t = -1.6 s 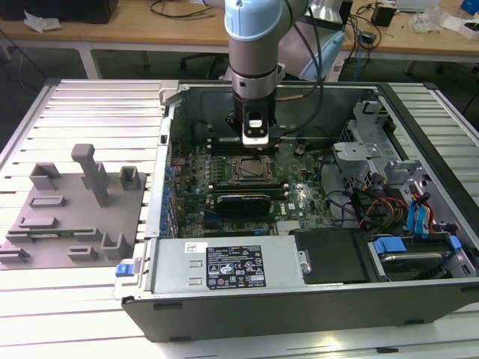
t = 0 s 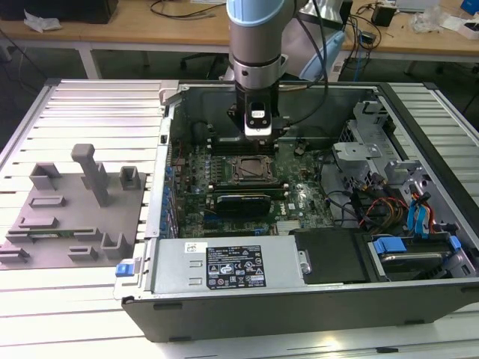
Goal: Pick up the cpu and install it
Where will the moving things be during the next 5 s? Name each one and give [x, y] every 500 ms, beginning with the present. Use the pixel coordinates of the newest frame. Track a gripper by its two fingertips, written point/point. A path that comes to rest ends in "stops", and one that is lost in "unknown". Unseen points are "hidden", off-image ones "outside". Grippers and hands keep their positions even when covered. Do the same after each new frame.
gripper: [258, 149]/[258, 149] [259, 152]/[259, 152] [260, 156]/[259, 156] [259, 158]/[259, 158] [259, 158]/[259, 158] [260, 161]/[259, 161] [260, 161]/[259, 161] [254, 162]/[254, 162] stops

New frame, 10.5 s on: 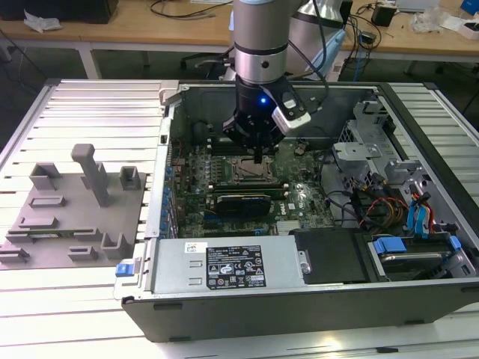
gripper: [257, 162]/[257, 162] [258, 166]/[258, 166] [259, 169]/[258, 169] [255, 169]/[255, 169] [251, 170]/[251, 170] [249, 170]/[248, 170] [249, 172]/[248, 172] [249, 172]/[248, 172] [248, 174]/[248, 174] stops

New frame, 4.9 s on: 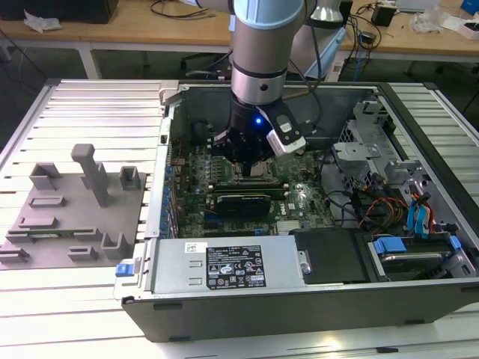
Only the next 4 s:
gripper: [246, 175]/[245, 175] [245, 177]/[245, 177] [243, 178]/[243, 178] [240, 179]/[240, 179] [238, 179]/[238, 179] [238, 181]/[238, 181] [238, 182]/[237, 182] stops

